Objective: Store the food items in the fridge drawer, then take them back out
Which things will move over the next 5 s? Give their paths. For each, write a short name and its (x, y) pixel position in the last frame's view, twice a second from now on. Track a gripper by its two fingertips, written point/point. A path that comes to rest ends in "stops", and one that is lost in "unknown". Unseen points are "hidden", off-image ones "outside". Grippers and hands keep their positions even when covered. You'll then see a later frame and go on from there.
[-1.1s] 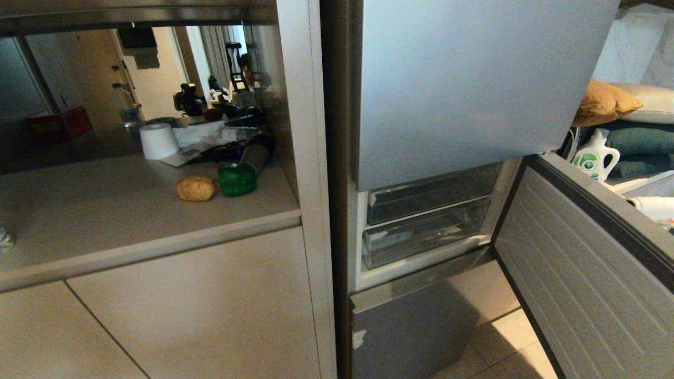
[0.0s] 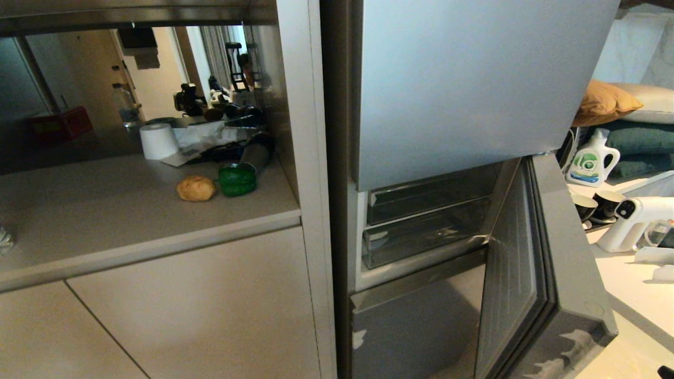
silver fridge door: (541, 290) (537, 290) (549, 287) (506, 285) (461, 258) (444, 228) stops
robot's right gripper: (669, 371)/(670, 371) (595, 353)/(596, 353) (601, 336)/(603, 336) (540, 281)/(541, 282) (466, 254)/(467, 255) (431, 229)/(432, 229) (452, 243)/(453, 243) (584, 293)/(585, 293) outside outside outside

